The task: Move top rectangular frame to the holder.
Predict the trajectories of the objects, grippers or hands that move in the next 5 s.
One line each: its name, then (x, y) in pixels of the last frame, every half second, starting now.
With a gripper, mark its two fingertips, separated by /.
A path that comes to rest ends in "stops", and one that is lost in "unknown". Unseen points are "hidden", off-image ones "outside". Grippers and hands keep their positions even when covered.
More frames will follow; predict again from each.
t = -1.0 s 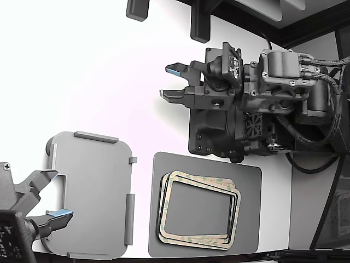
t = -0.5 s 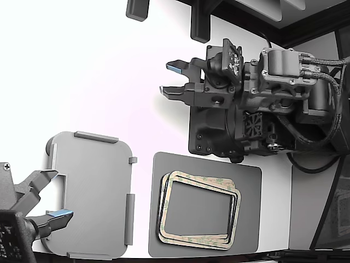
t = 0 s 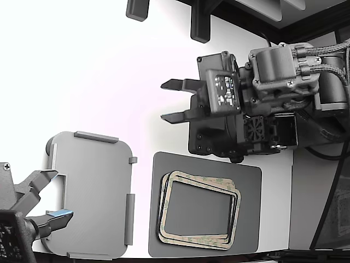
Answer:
right gripper: (161, 87)/(161, 117) (173, 156)/(185, 176) (169, 200)/(184, 215) (166, 221)/(179, 231) (162, 222)/(175, 230) (161, 217)/(174, 225) (161, 215)/(171, 220) (163, 214)/(169, 217) (165, 213)/(168, 215) (165, 211)/(168, 214) (167, 211)/(170, 213)

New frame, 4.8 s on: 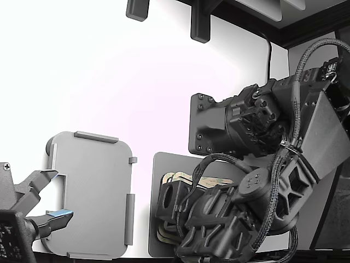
tan rectangular frame: (201, 212) (206, 214) (205, 228) (155, 209) (107, 206) (98, 198) (96, 197) (94, 196) (94, 196) (93, 196) (91, 196)
right gripper: (165, 210)/(168, 213) (170, 212)/(172, 214) (167, 205)/(170, 208) (139, 153)/(141, 157) (101, 149)/(102, 152) (94, 143)/(95, 146) (92, 141)/(93, 144) (90, 140)/(92, 143) (91, 140)/(92, 143) (88, 139)/(92, 144) (83, 130)/(92, 138)

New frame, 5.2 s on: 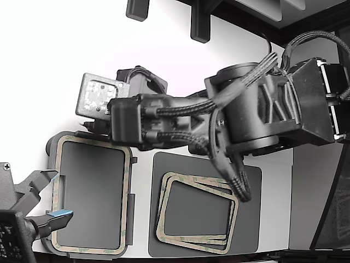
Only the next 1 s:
right gripper: (80, 124)/(93, 129) (131, 51)/(123, 77) (163, 66)/(156, 90)

